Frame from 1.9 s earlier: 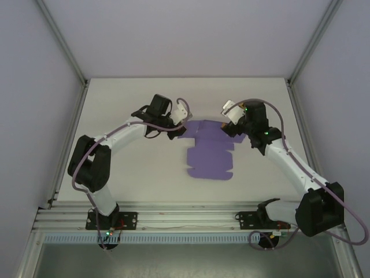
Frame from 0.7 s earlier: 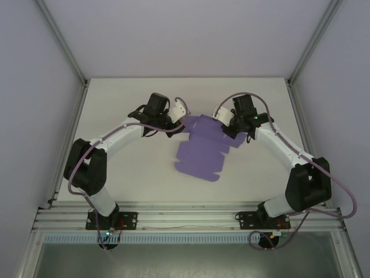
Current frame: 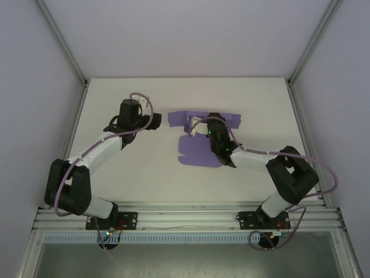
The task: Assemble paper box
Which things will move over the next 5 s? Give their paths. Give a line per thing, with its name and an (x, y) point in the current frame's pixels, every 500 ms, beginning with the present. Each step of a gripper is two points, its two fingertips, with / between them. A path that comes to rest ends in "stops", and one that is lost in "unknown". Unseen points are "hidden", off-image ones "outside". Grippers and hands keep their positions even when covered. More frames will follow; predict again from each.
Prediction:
purple paper box blank: (203, 137) (198, 147) (198, 146) (200, 149) (201, 150) (202, 150) (202, 150) (202, 149) (205, 147) (206, 147) (200, 153)
robot's left gripper: (139, 109)/(159, 114) (134, 110)/(153, 110) (159, 120)/(171, 123) (175, 132)/(184, 138) (179, 131)/(189, 138) (185, 131)/(192, 138) (189, 135)/(194, 140) (190, 133)/(197, 138) (196, 130)/(200, 134) (195, 130)/(196, 131) (182, 128)/(191, 135)
robot's right gripper: (209, 112)/(209, 112) (203, 125)/(203, 125) (204, 123)/(204, 123) (205, 128)/(205, 128) (205, 130)/(205, 130) (208, 131)/(208, 131) (208, 132)/(208, 132) (208, 131)/(208, 131) (212, 130)/(212, 130) (213, 129)/(213, 129) (206, 130)/(206, 130)

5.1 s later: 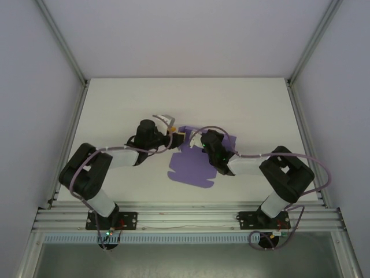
purple paper box blank: (199, 155) (197, 155) (197, 153) (197, 152) (198, 151) (197, 149) (196, 147) (195, 145) (194, 145) stops
robot's left gripper: (177, 127)/(186, 134) (168, 126)/(182, 134) (175, 134)/(176, 134) (174, 132)/(174, 132) (174, 132)/(174, 133) (148, 116)/(167, 121) (138, 118)/(156, 118) (169, 131)/(178, 135) (173, 129)/(184, 134) (180, 126)/(185, 129) (180, 123)/(181, 123)
robot's right gripper: (205, 131)/(205, 131) (203, 130)/(203, 130) (203, 129)/(203, 129) (211, 129)/(212, 123) (212, 128)/(212, 128) (212, 115)/(212, 115) (207, 121)/(207, 121) (206, 121)/(206, 121) (208, 128)/(208, 128) stops

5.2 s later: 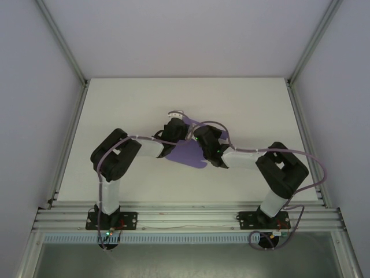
robot's left gripper: (181, 122)/(182, 122) (173, 127)/(181, 129) (178, 124)/(178, 124) (176, 126)/(180, 126) (167, 121)/(180, 123) (175, 119)/(184, 121) (185, 118)/(191, 120) (186, 116)/(187, 116) (182, 118)/(183, 118) (174, 123)/(183, 123) (180, 120)/(181, 120)

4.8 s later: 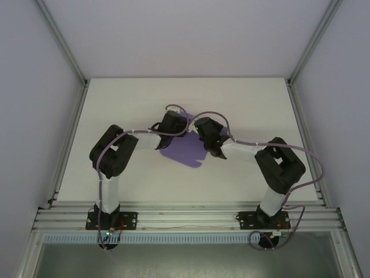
purple paper box blank: (193, 139) (194, 136) (185, 129) (189, 130) (190, 131) (189, 129) (189, 132) (185, 134) stops
robot's left gripper: (176, 122)/(185, 123) (181, 120)/(181, 120) (172, 113)/(173, 113) (183, 114)/(183, 114) (185, 116)/(186, 116) (183, 115)/(184, 115) (185, 119)/(186, 119) (180, 116)/(184, 116) (179, 115)/(185, 116) (183, 114)/(187, 117) (188, 115)/(189, 115)
robot's right gripper: (206, 124)/(206, 124) (206, 126)/(208, 120) (222, 115)/(243, 102) (208, 123)/(218, 114) (208, 118)/(212, 115) (206, 118)/(207, 118) (206, 121)/(206, 121) (201, 125)/(201, 124) (200, 127)/(201, 126) stops

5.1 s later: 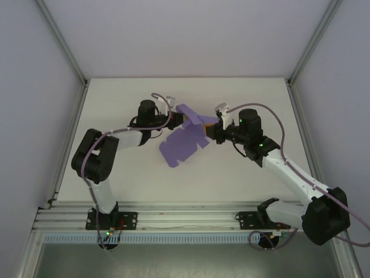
purple paper box blank: (187, 135) (183, 134) (184, 137) (185, 144) (186, 150) stops
robot's left gripper: (186, 114)/(187, 114) (174, 115)/(174, 115) (177, 119)/(177, 119) (178, 124)/(178, 124) (178, 129)/(180, 130) (180, 129)/(180, 129) (180, 127)/(181, 127) (175, 126)/(181, 127) (161, 127)/(178, 130) (160, 126)/(175, 129) (170, 124)/(179, 126)
robot's right gripper: (202, 127)/(204, 124) (210, 127)/(221, 110) (191, 122)/(193, 107) (188, 118)/(188, 118) (187, 126)/(187, 126) (187, 126)/(187, 126) (190, 125)/(190, 125) (190, 125)/(190, 125) (186, 128)/(186, 128) stops

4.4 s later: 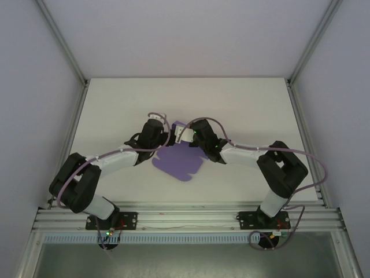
purple paper box blank: (185, 151) (186, 150) (187, 149) (186, 150) (184, 151) (185, 150) (184, 149) (184, 144) (188, 144) stops
robot's left gripper: (158, 127)/(175, 130) (167, 125)/(179, 128) (178, 123)/(180, 124) (179, 123)/(180, 123) (164, 126)/(176, 127) (168, 128)/(175, 130) (174, 129)/(176, 129) (173, 125)/(174, 125) (175, 126)/(176, 126) (175, 126)/(177, 127) (175, 128)/(179, 129)
robot's right gripper: (186, 127)/(186, 127) (185, 127)/(185, 127) (187, 126)/(187, 126) (188, 125)/(188, 125) (185, 127)/(185, 127) (186, 127)/(186, 127) (186, 130)/(187, 126) (191, 123)/(198, 114) (183, 109)/(183, 109) (177, 117)/(177, 117) (177, 121)/(177, 121)

